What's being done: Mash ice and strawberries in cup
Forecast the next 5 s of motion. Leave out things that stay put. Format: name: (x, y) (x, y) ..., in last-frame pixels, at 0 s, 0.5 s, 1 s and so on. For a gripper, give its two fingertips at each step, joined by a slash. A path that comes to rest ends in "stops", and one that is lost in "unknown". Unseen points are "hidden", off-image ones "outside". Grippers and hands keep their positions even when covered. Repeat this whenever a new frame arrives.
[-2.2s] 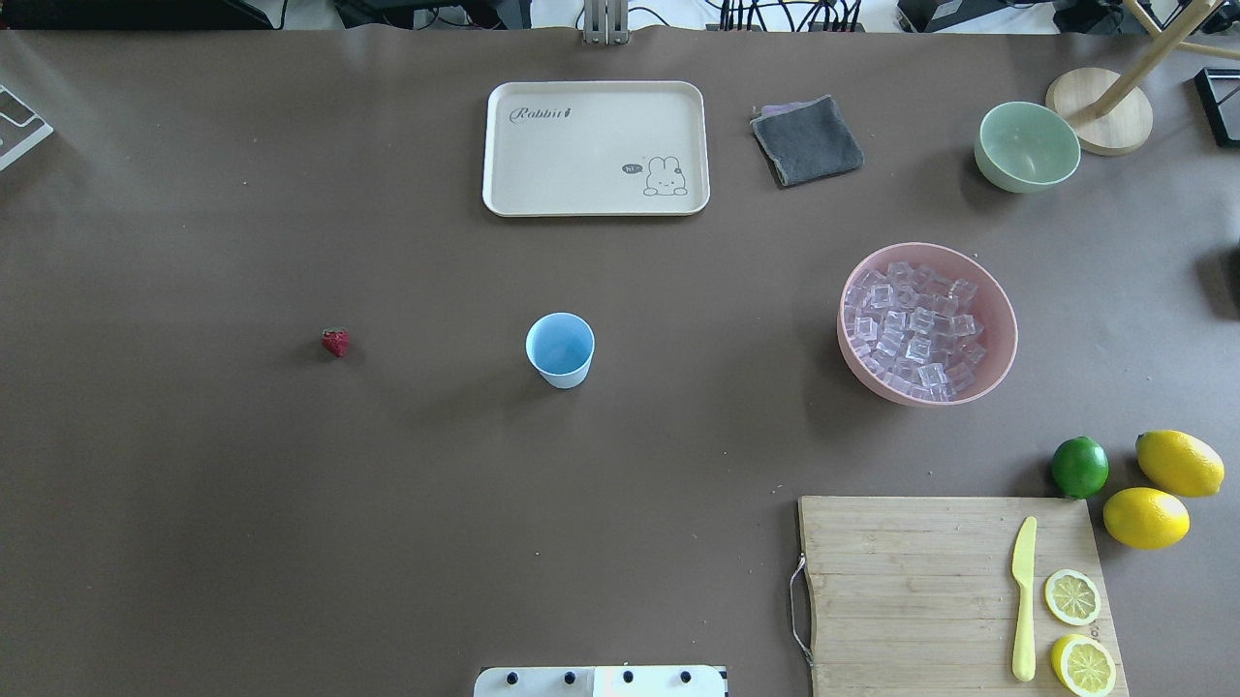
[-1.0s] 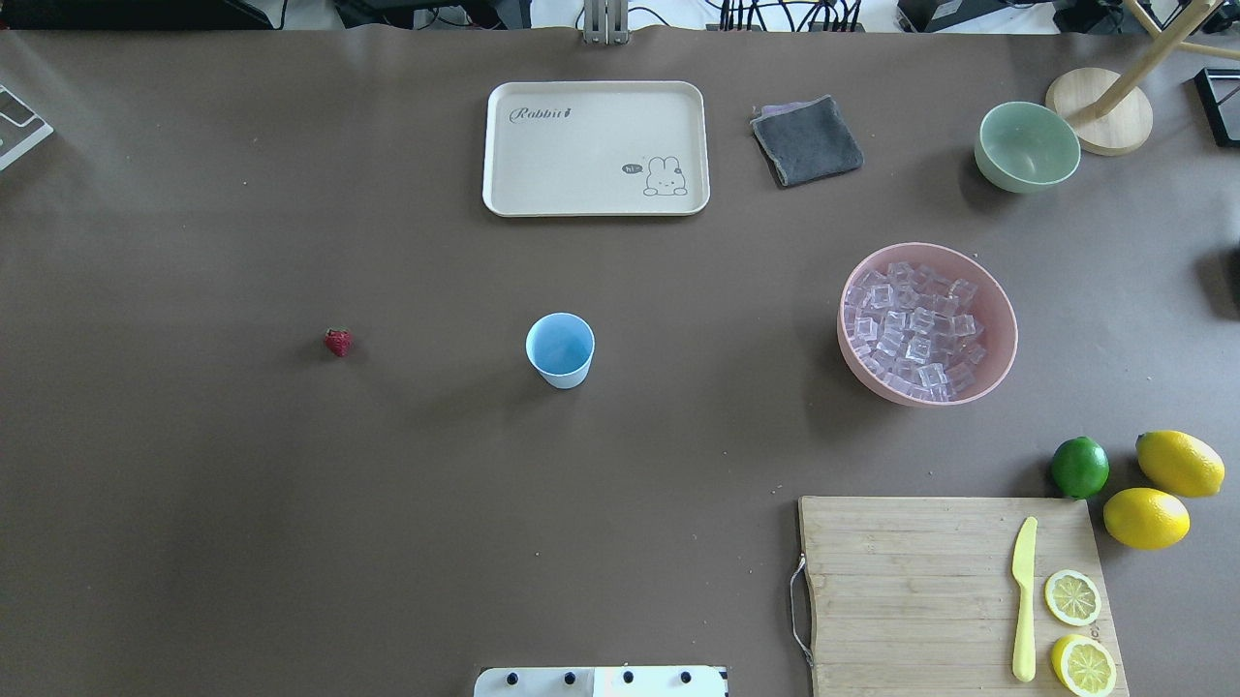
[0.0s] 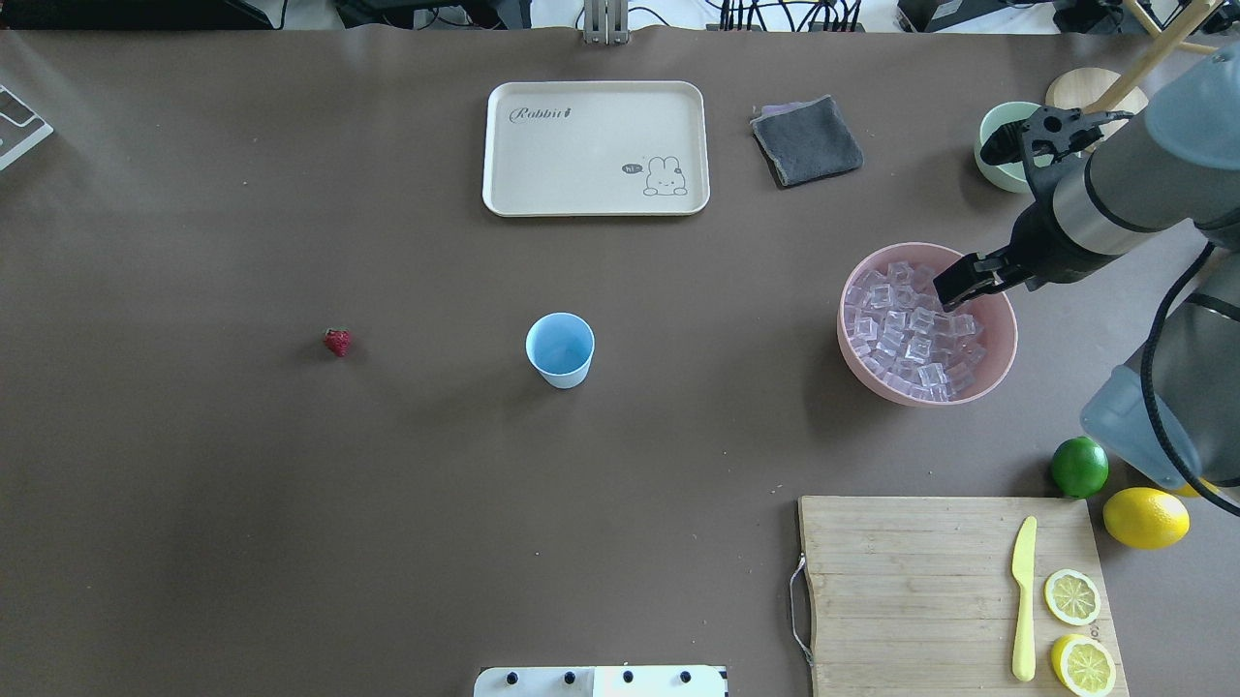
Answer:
clear ice cube: (926, 374) (926, 374) (926, 374) (926, 374) (926, 374) (924, 368) (922, 362) (856, 311) (705, 306) hidden hidden
robot's right gripper: (948, 301)/(1027, 281) (917, 341)/(989, 328) (914, 357)/(976, 345) (913, 365)/(964, 355) (910, 373)/(957, 363) (923, 375)/(945, 370) (916, 361)/(934, 357) (856, 303)/(875, 300) (685, 299)/(704, 300) (565, 307)/(585, 309) (542, 316)/(563, 319)

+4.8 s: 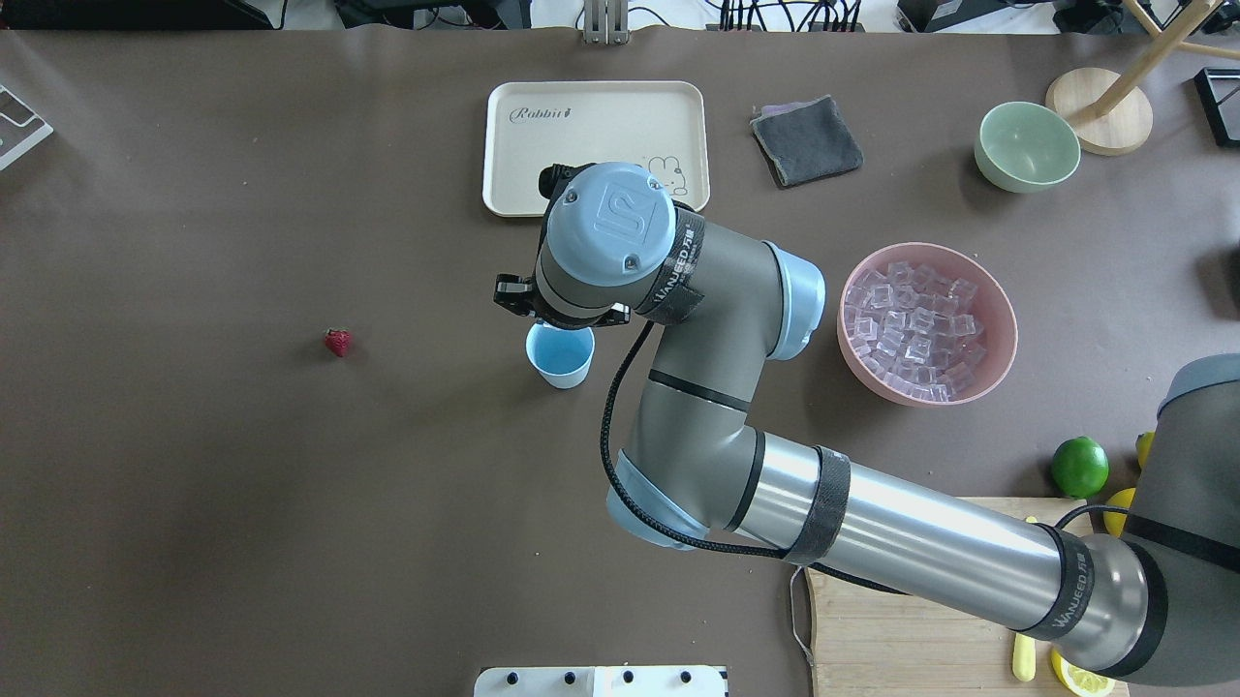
clear ice cube: (940, 343) (940, 343) hidden hidden (940, 343) (940, 343) (940, 343) (940, 342) (930, 324) (874, 295) (752, 307)
robot's right gripper: (542, 312)/(561, 315) (550, 324)/(597, 331) (655, 347)/(735, 345) (815, 328)/(895, 316) (901, 325)/(981, 309) (927, 328)/(999, 310) (941, 330)/(984, 319) (942, 335)/(980, 323) (955, 322)/(974, 315) (869, 282)/(889, 276) (695, 313)/(715, 312)

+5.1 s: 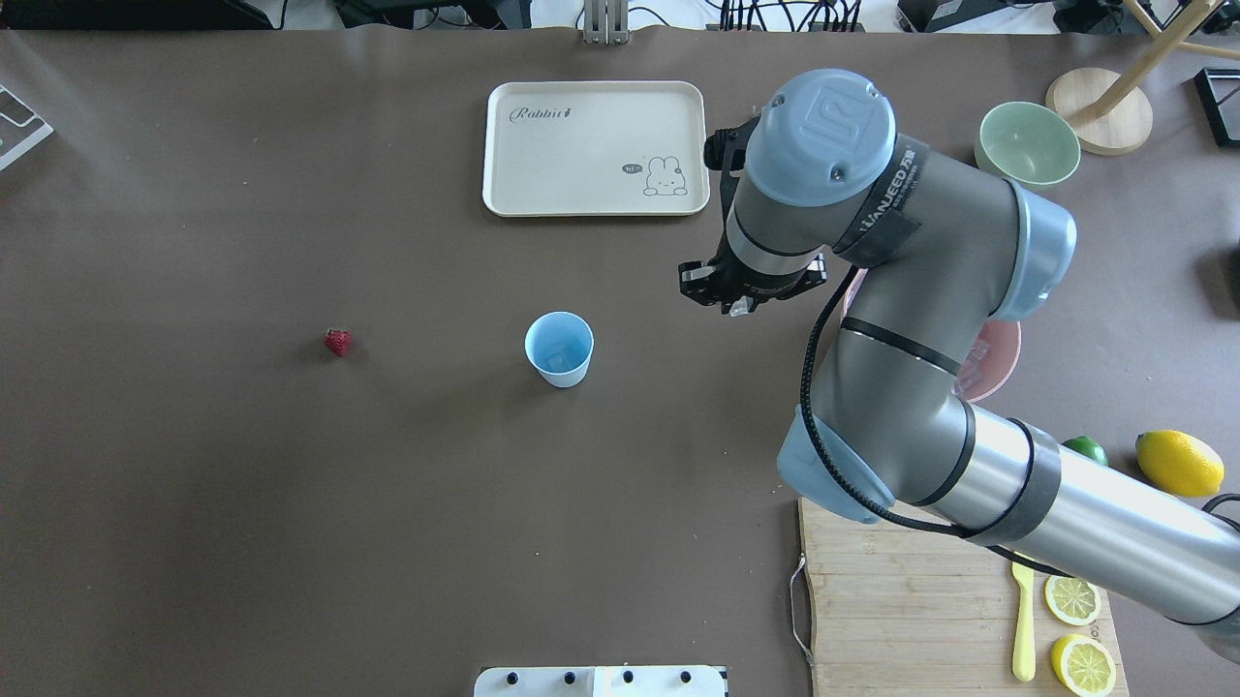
clear ice cube: (738, 308) hidden hidden (560, 354) stops
robot's right gripper: (678, 317)/(698, 317) (570, 335)/(589, 338) (540, 345)/(559, 347) (543, 338)/(585, 343) (665, 326)/(743, 328) (850, 340)/(930, 332) (918, 336)/(991, 327) (924, 335)/(983, 328) (907, 351)/(964, 342) (912, 357)/(957, 348) (920, 355)/(941, 350)

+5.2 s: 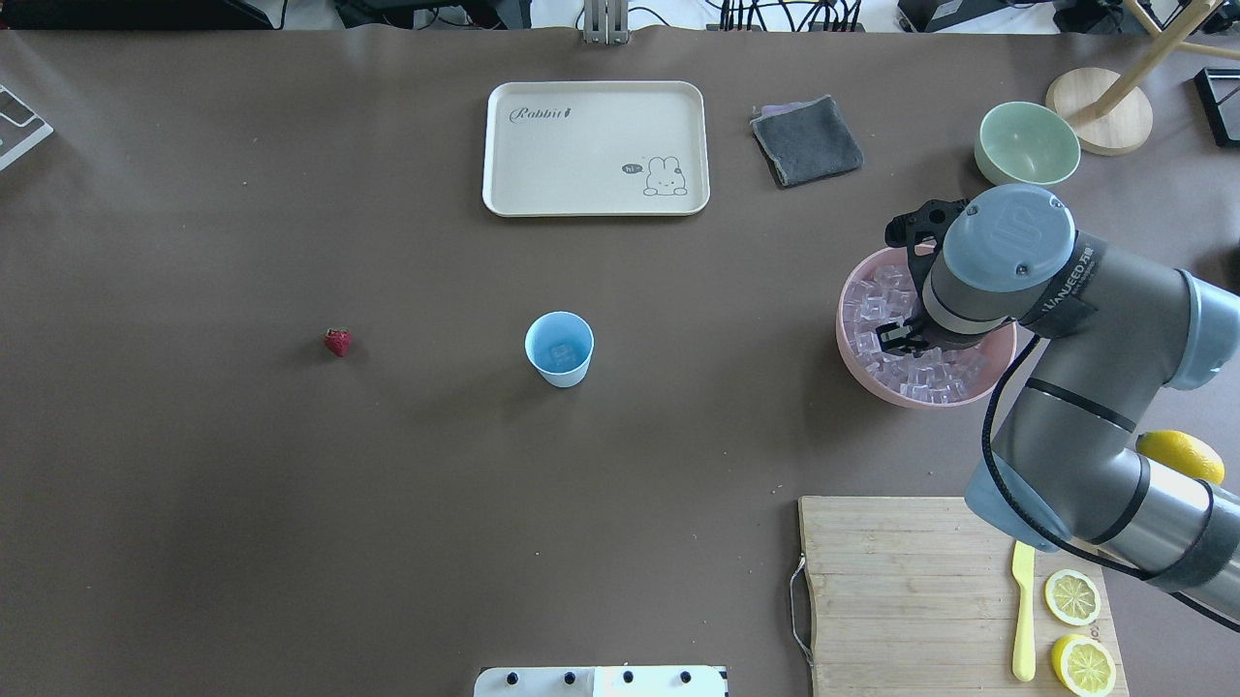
clear ice cube: (911, 354) (822, 322) (705, 317) hidden hidden hidden hidden hidden (573, 354) stops
robot's left gripper: outside outside outside outside outside outside outside outside (79, 175)/(155, 185) (209, 220)/(281, 228) (289, 270)/(356, 278)
robot's right gripper: (916, 347)/(937, 342) (874, 297)/(896, 294) (698, 311)/(720, 312) (565, 332)/(587, 334) (550, 340)/(571, 341) (547, 332)/(572, 334) (562, 333)/(635, 337) (738, 267)/(816, 267) (980, 183)/(1057, 180) outside outside

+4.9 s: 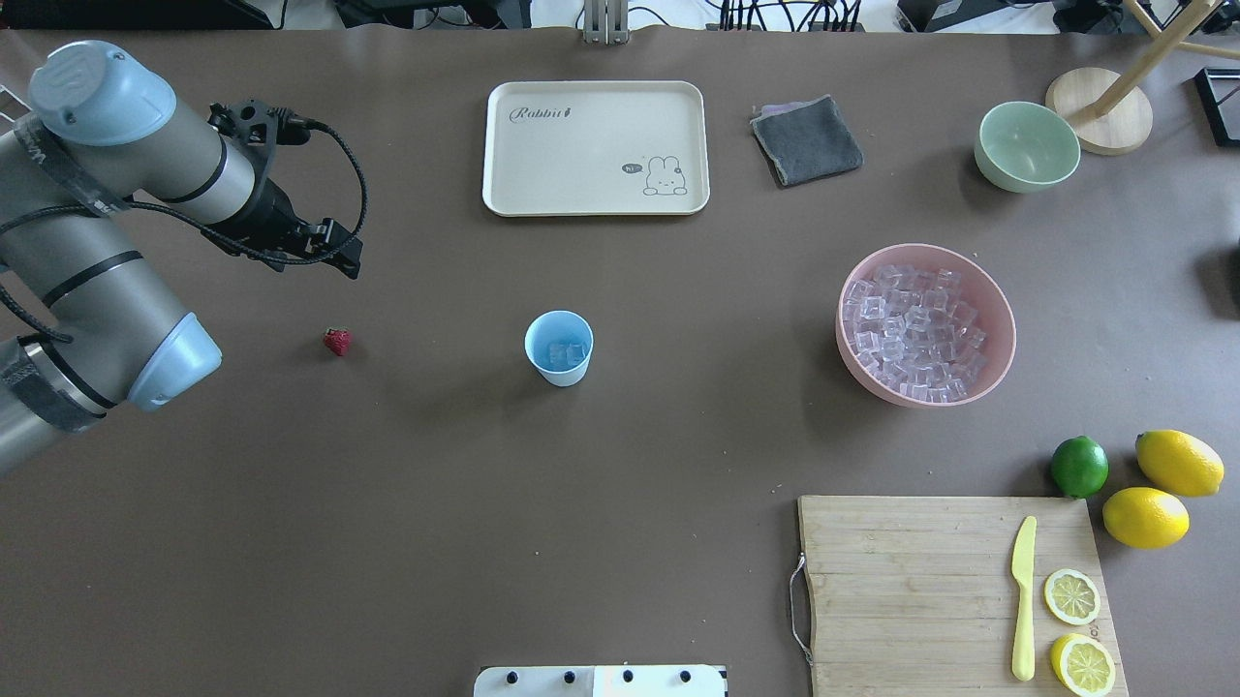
red strawberry: (337, 343) (337, 343) (337, 343) (337, 343) (337, 343) hidden hidden hidden (513, 317) (544, 337) hidden
robot's left gripper: (284, 264)/(351, 272) (287, 287)/(354, 295) (300, 302)/(367, 312) (306, 314)/(371, 325) (305, 325)/(370, 337) (319, 342)/(363, 351) (339, 333)/(361, 338) (417, 291)/(442, 292) (507, 322)/(533, 320) (538, 346)/(565, 344) (517, 357)/(588, 346)

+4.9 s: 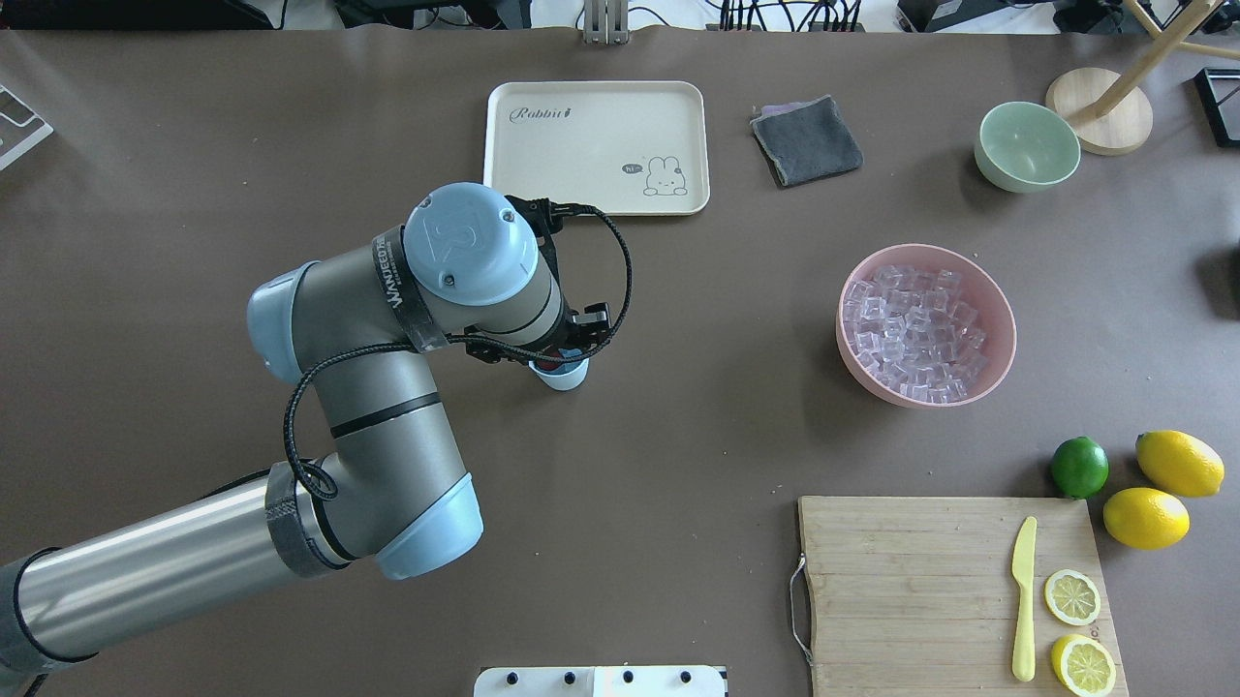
steel muddler with black tip: hidden hidden hidden hidden hidden hidden hidden hidden hidden (132, 211) (312, 122)
robot's left gripper: (525, 357)/(584, 348) (406, 324)/(482, 318) (147, 294)/(219, 299) outside/(1, 333) outside outside outside outside outside (133, 192)/(151, 198) (350, 87)/(372, 91)

